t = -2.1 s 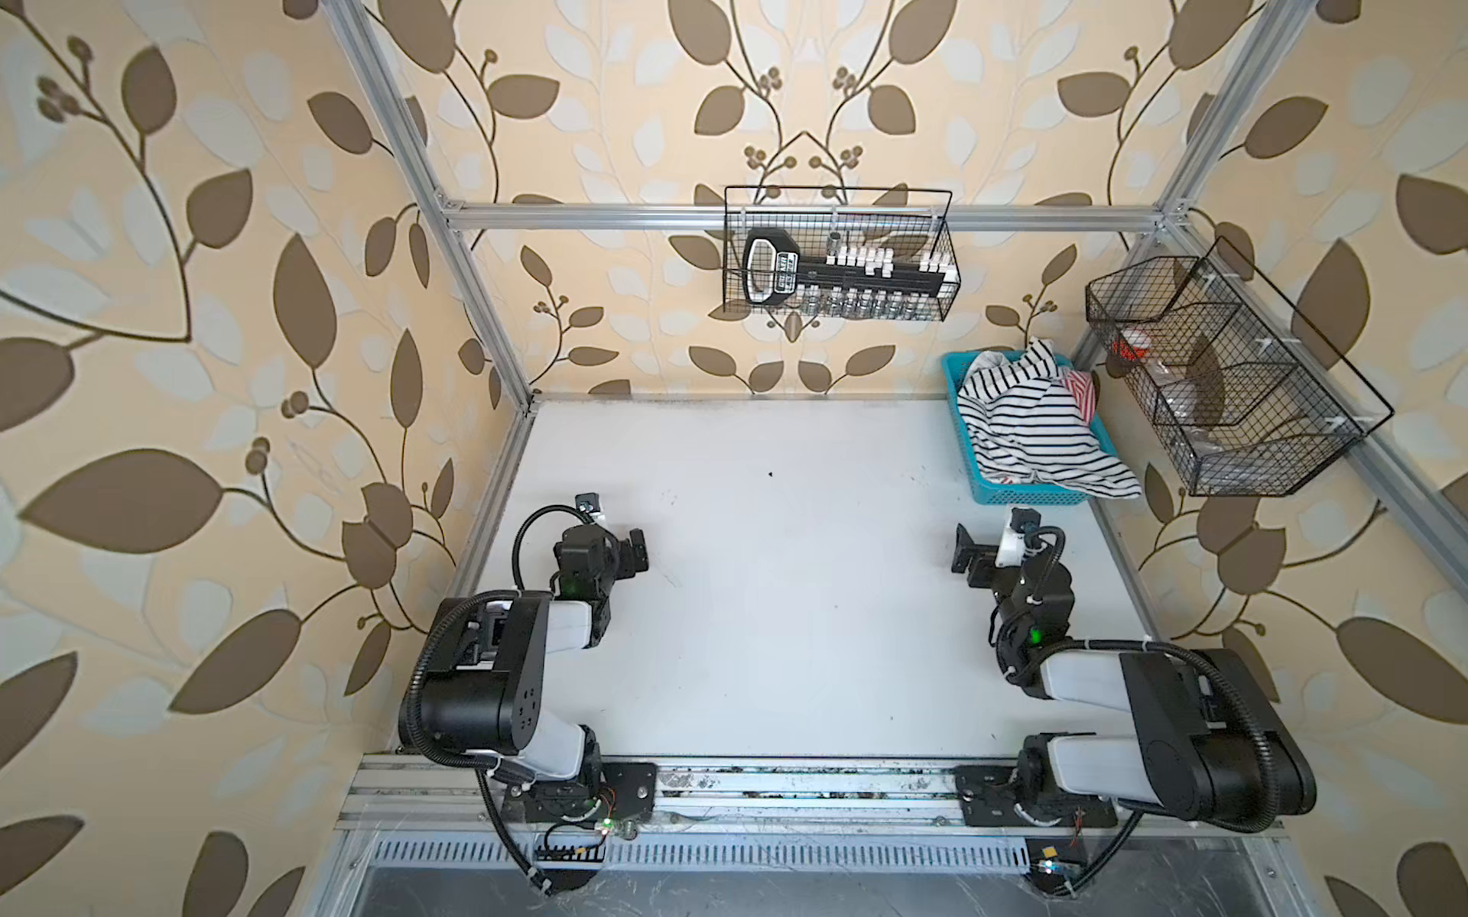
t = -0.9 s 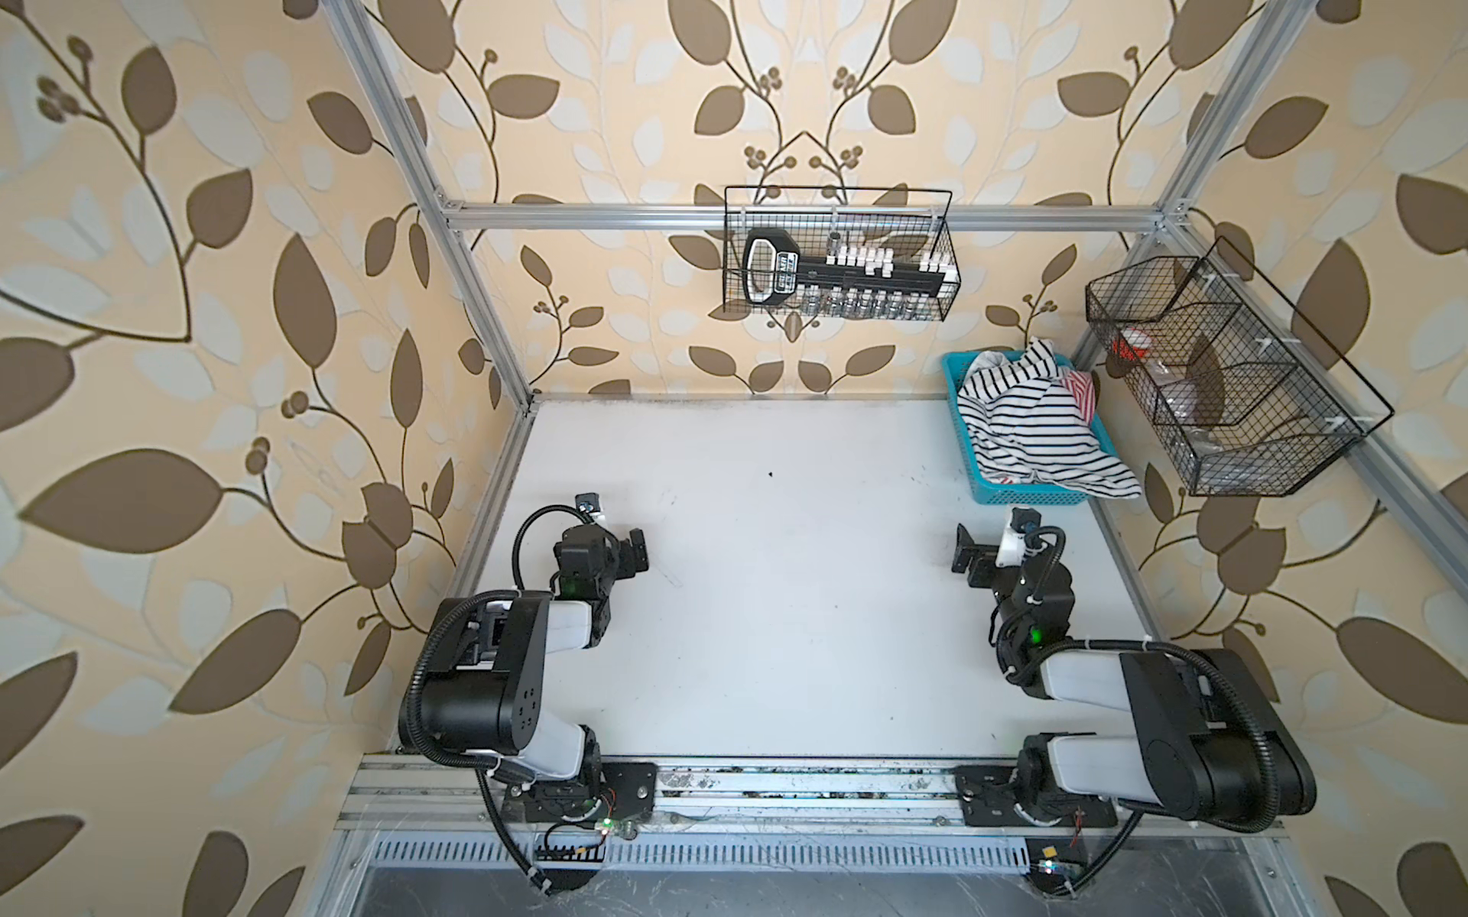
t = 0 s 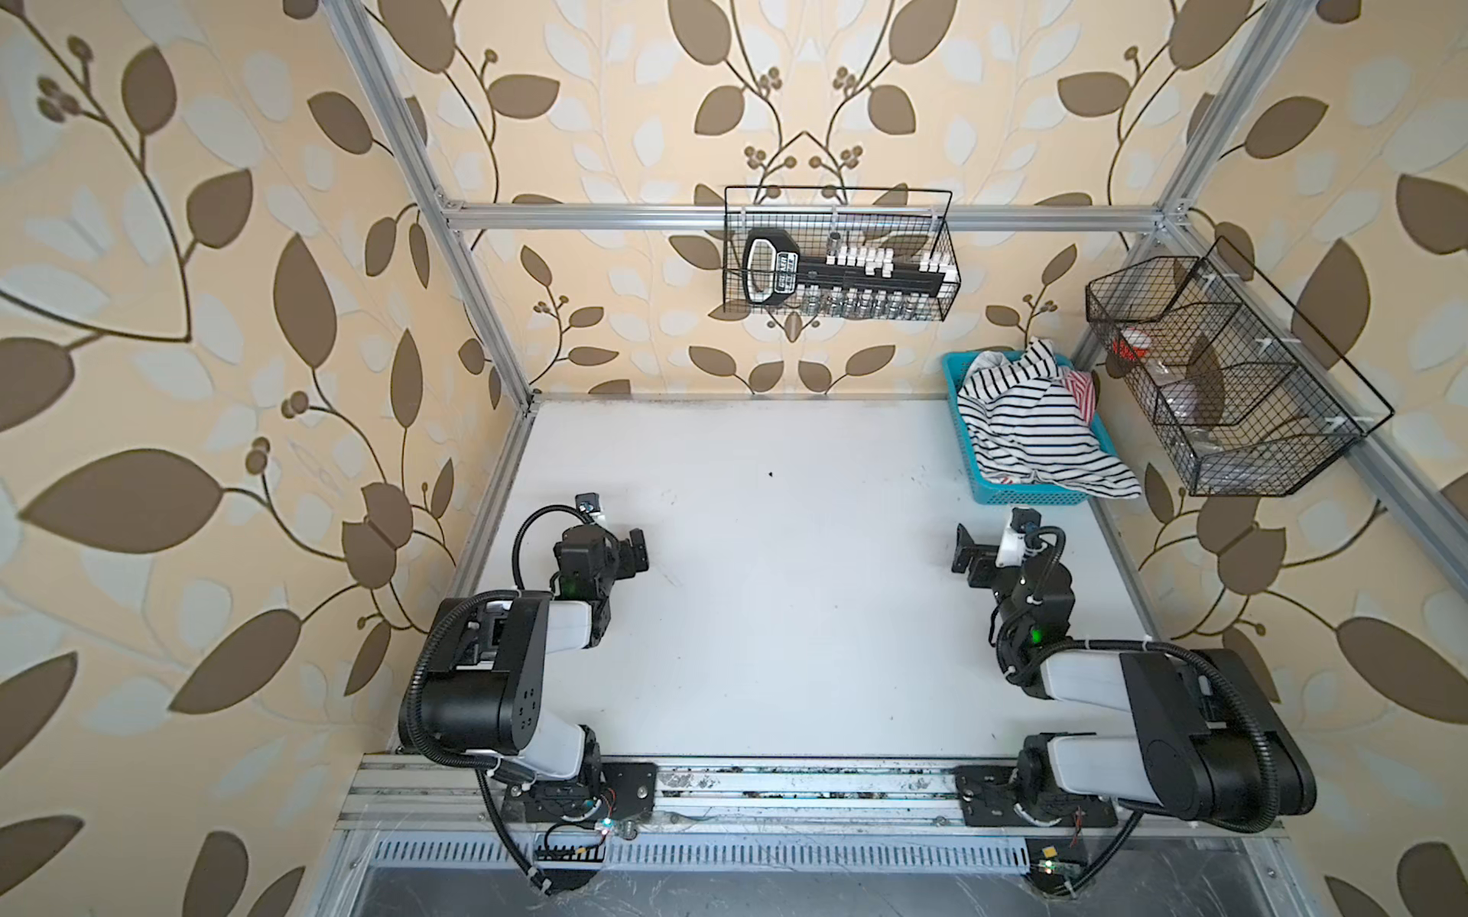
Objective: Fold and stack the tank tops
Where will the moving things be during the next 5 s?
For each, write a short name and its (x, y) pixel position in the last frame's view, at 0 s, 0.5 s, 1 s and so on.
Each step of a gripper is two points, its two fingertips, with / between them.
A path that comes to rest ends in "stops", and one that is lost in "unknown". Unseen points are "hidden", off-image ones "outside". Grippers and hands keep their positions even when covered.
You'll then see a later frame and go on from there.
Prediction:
black-and-white striped tank top: (1032, 426) (1032, 426) (1032, 426) (1032, 426) (1032, 426) (1032, 426) (1032, 426) (1029, 415) (989, 416) (915, 470) (854, 546)
robot's left gripper: (582, 541)/(635, 533) (582, 541)/(635, 533) (582, 541)/(635, 533) (584, 508)/(637, 500) (635, 457)/(680, 451) (670, 479)/(711, 475) (675, 482)/(716, 478) (675, 480)/(716, 475) (673, 449)/(716, 447) (643, 440)/(692, 443) (652, 480)/(698, 476)
robot's right gripper: (961, 528)/(1018, 530) (961, 528)/(1018, 530) (961, 528)/(1018, 530) (963, 529)/(1011, 530) (1005, 427)/(1046, 432) (1015, 459)/(1048, 465) (1029, 476)/(1046, 479) (1041, 456)/(1041, 456) (1008, 373)/(1008, 373) (962, 355)/(962, 355) (805, 492)/(805, 492)

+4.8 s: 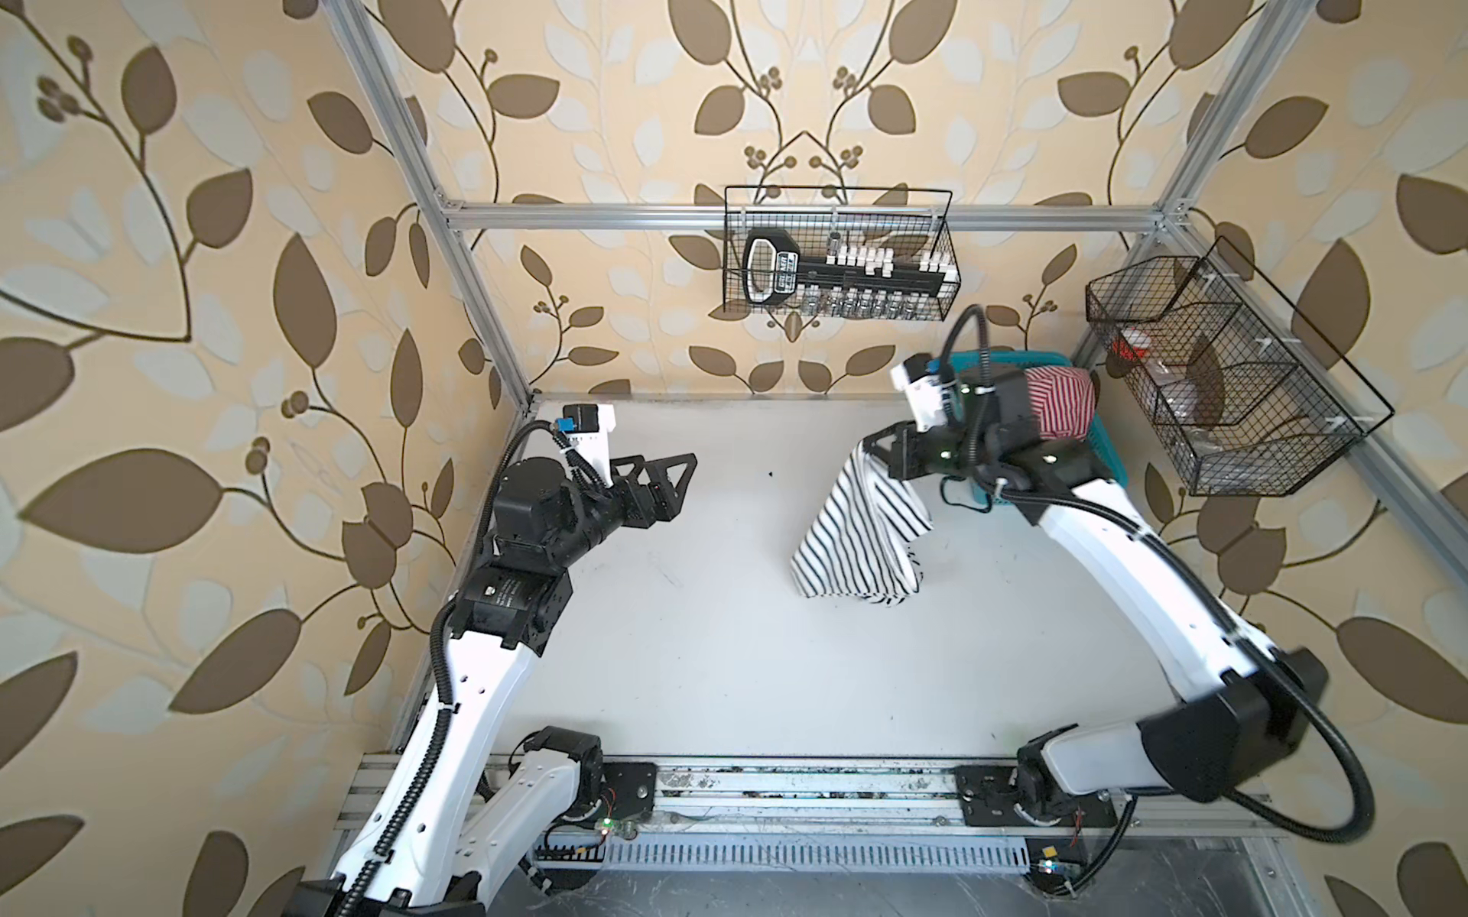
black-and-white striped tank top: (862, 539) (842, 557) (845, 555) (846, 555) (846, 555) (846, 551) (845, 525) stops
robot's left gripper: (645, 459)/(693, 458) (668, 516)/(710, 510) (756, 562)/(796, 566) (752, 560)/(795, 566) (749, 559)/(793, 565) (747, 563)/(792, 569) (754, 558)/(797, 564) (803, 582)/(849, 588) (834, 557)/(863, 554) (826, 561)/(851, 557) (828, 553)/(840, 551)
robot's right gripper: (864, 443)/(865, 443) (769, 508)/(783, 505) (845, 489)/(864, 489) (817, 532)/(836, 529) (812, 507)/(828, 504) (825, 520)/(825, 520) (833, 404)/(834, 404) (822, 442)/(822, 442) (832, 450)/(833, 450) stops

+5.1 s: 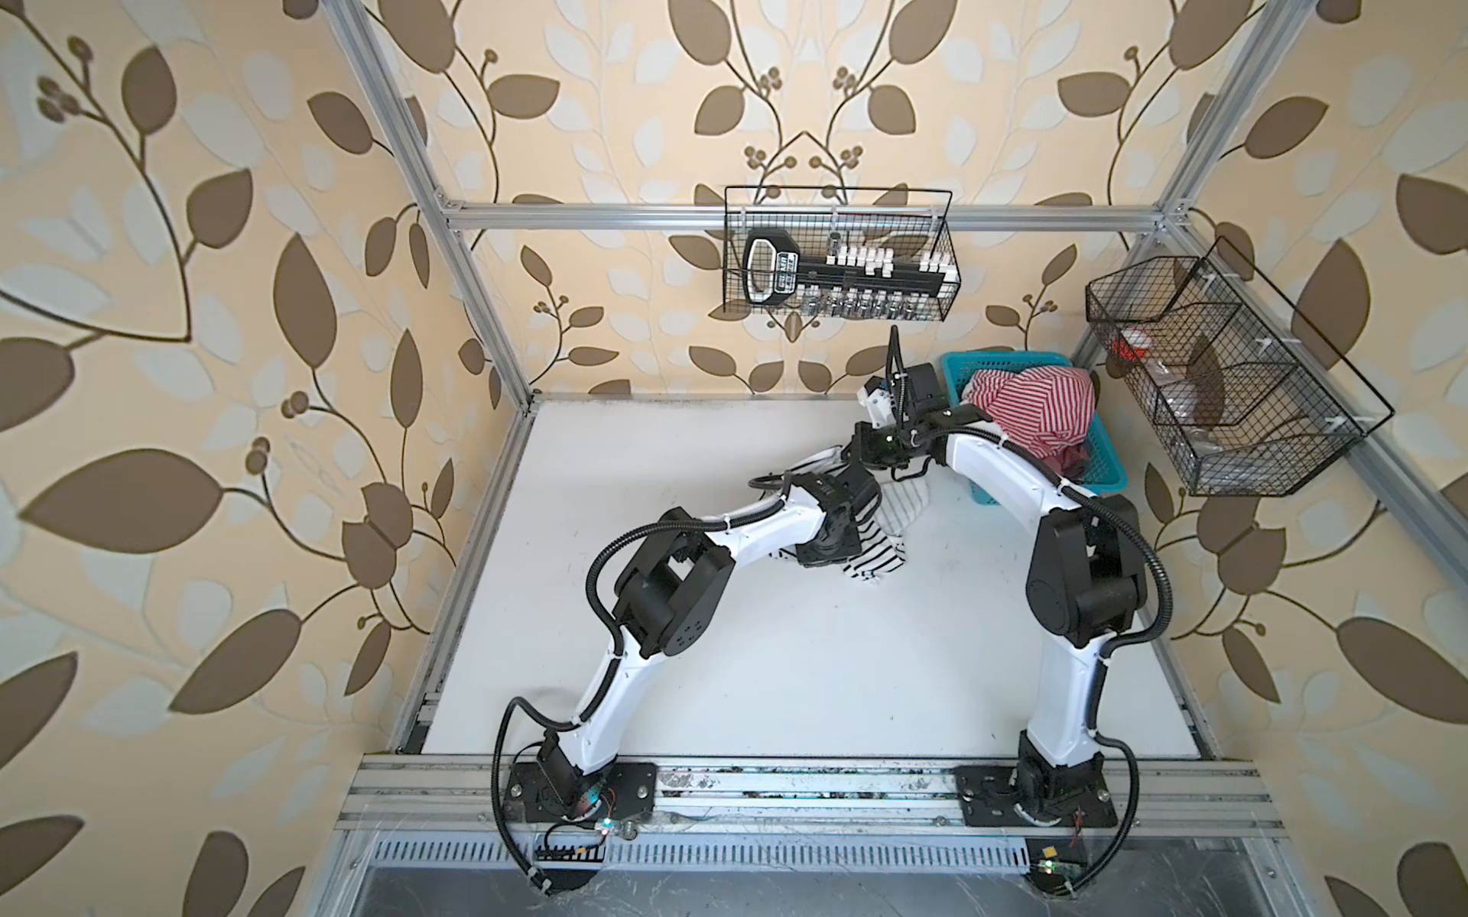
black-and-white striped tank top: (844, 514) (851, 507) (815, 447) (801, 460) (823, 536) (833, 571) (800, 478) (797, 492) (807, 549) (811, 585) (805, 572)
robot's left gripper: (830, 556)/(834, 556) (802, 523)/(803, 523) (694, 420)/(694, 420) (649, 421)/(650, 421) (663, 458)/(663, 458) (722, 444)/(723, 444) (715, 386)/(715, 386) (657, 413)/(658, 413) (723, 421)/(724, 421) (720, 448)/(721, 448) (709, 414)/(732, 405)
robot's right gripper: (843, 455)/(844, 455) (871, 425)/(872, 425) (938, 362)/(938, 362) (992, 359)/(993, 358) (1047, 376)/(1048, 376) (927, 425)/(927, 425) (931, 405)/(931, 405) (988, 412)/(988, 412) (919, 403)/(920, 403) (861, 450)/(862, 450) (863, 423)/(880, 430)

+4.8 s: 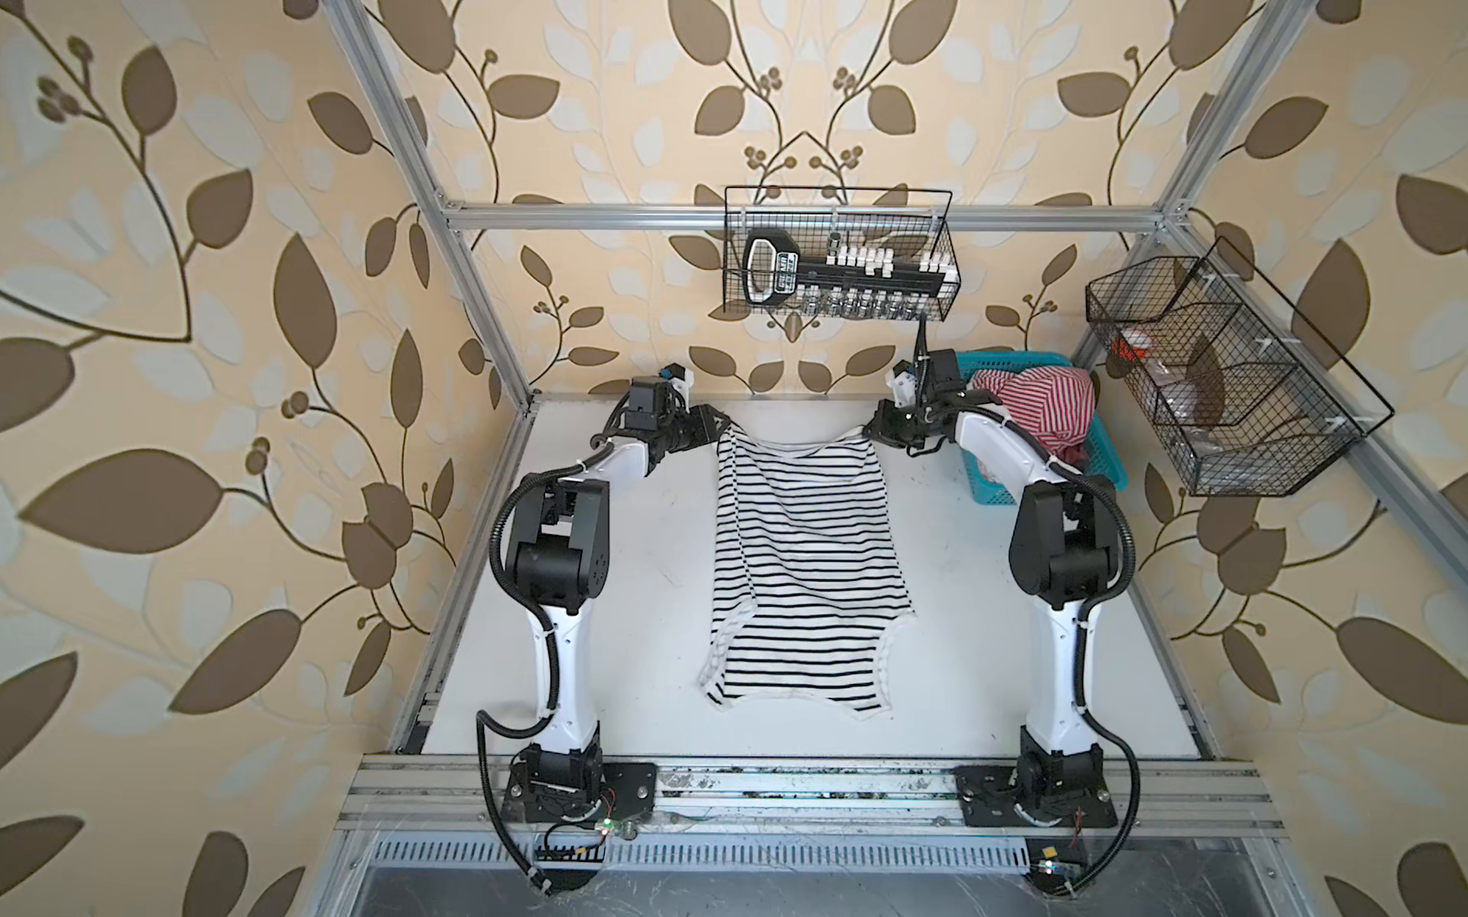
robot's left gripper: (716, 424)/(730, 419) (721, 429)/(733, 424) (800, 569)/(800, 569) (772, 598)/(772, 598) (735, 565)/(736, 565) (735, 522)/(735, 522) (723, 505)/(731, 505) (720, 497)/(740, 497) (727, 497)/(727, 497) (727, 487)/(727, 487) (725, 452)/(725, 451)
robot's right gripper: (864, 430)/(867, 432) (868, 442)/(880, 445) (847, 494)/(854, 494) (861, 523)/(861, 523) (873, 579)/(873, 579) (799, 645)/(800, 645) (824, 535)/(834, 535) (854, 549)/(863, 550) (852, 563)/(859, 564) (822, 608)/(823, 608) (822, 630)/(823, 630)

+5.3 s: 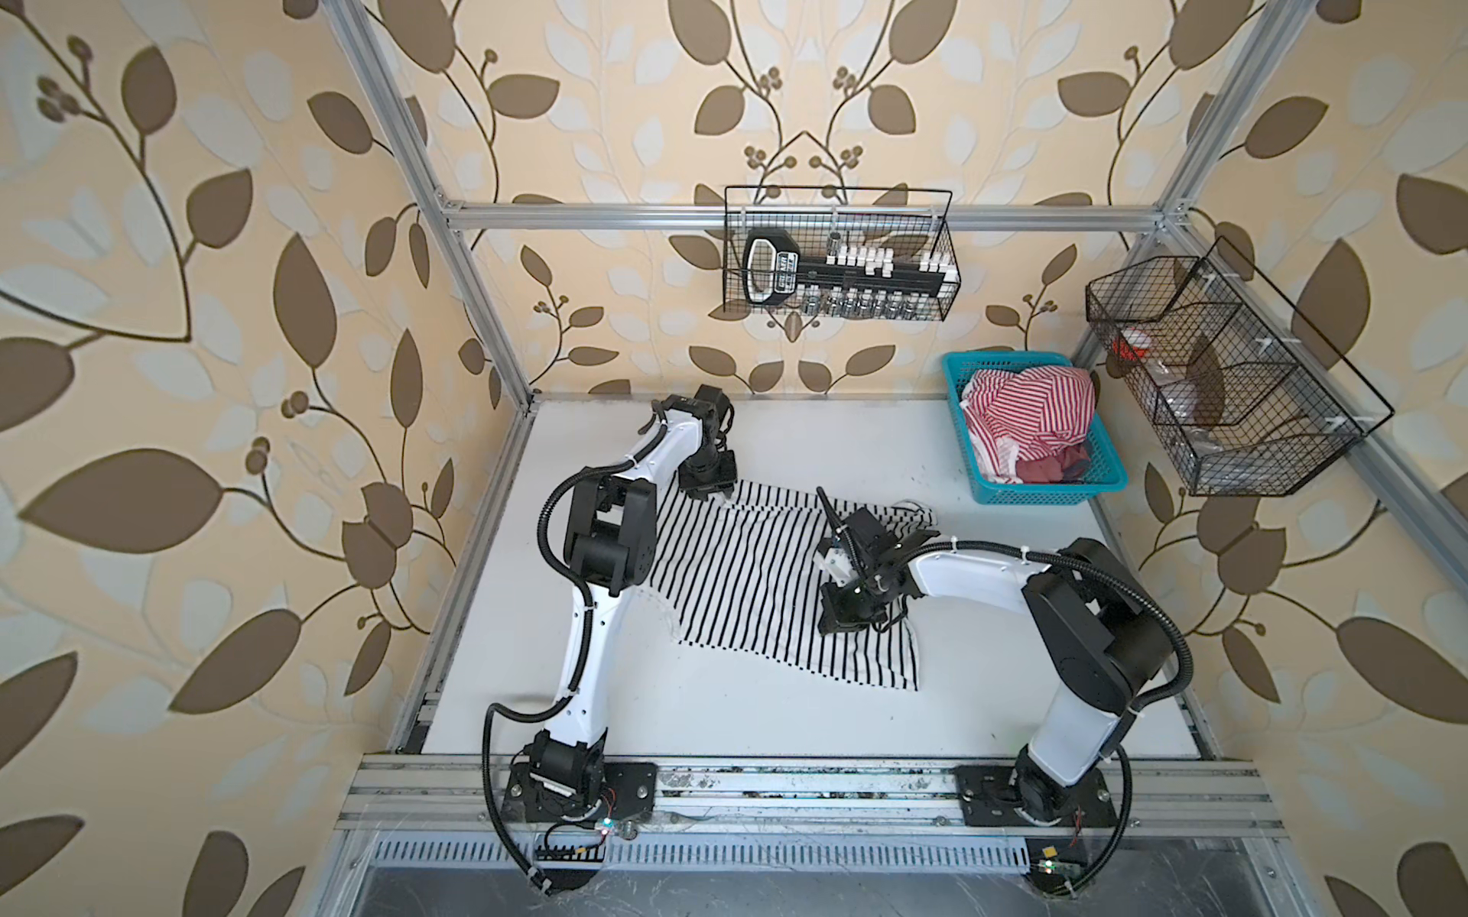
robot's left gripper: (711, 498)/(730, 495) (720, 502)/(738, 499) (730, 500)/(731, 500) (739, 453)/(739, 453) (734, 455)/(735, 455) (719, 439)/(742, 431) (714, 452)/(720, 450) (745, 528)/(746, 528) (732, 528)/(732, 528) (724, 533)/(724, 533) (733, 487)/(733, 487)
robot's right gripper: (821, 630)/(821, 630) (820, 630)/(820, 630) (817, 631)/(817, 631) (815, 634)/(816, 634) (815, 643)/(815, 643) (821, 649)/(822, 649) (863, 601)/(871, 601) (886, 614)/(891, 613) (912, 624)/(917, 624) (908, 588)/(917, 589) (881, 525)/(885, 526)

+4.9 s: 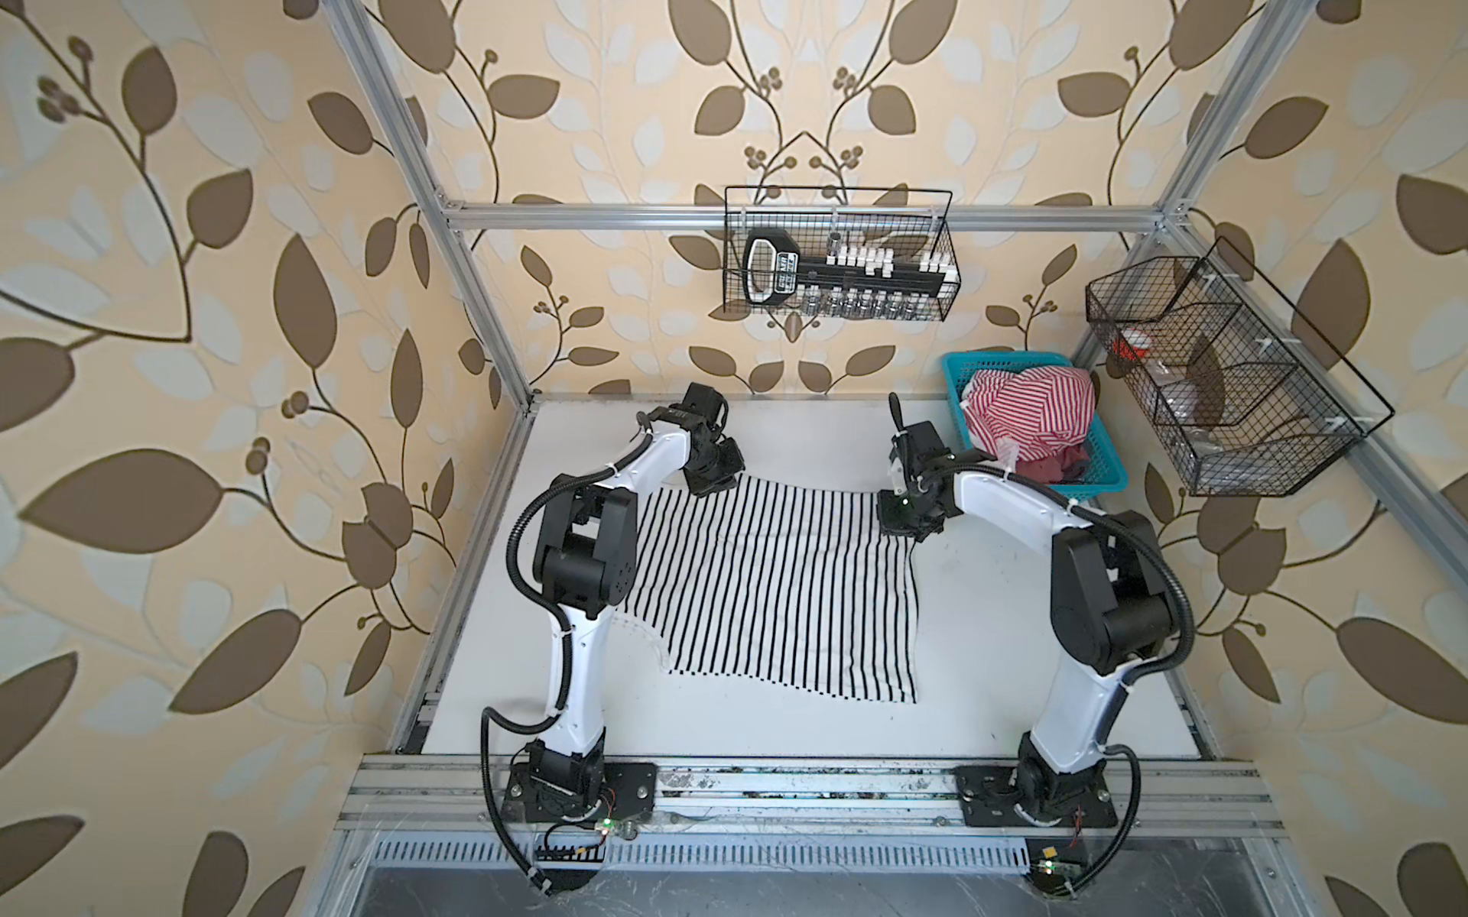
black-and-white striped tank top: (771, 585) (768, 580) (766, 555) (766, 555) (766, 555) (766, 555) (766, 555) (766, 555) (768, 555) (774, 559) (781, 547)
robot's left gripper: (733, 483)/(734, 483) (714, 484)/(714, 484) (713, 466)/(714, 466) (698, 452)/(707, 447) (689, 554)/(714, 550) (668, 621)/(694, 616) (666, 631)/(689, 625) (667, 636)/(686, 630) (676, 634)/(677, 633) (679, 628)/(679, 628) (692, 597)/(692, 597)
robot's right gripper: (883, 529)/(889, 530) (877, 509)/(879, 510) (870, 484)/(872, 484) (882, 469)/(893, 471) (886, 581)/(905, 580) (905, 656)/(929, 656) (902, 666)/(928, 668) (894, 665)/(919, 667) (902, 666)/(906, 666) (911, 664)/(912, 664) (918, 634)/(918, 634)

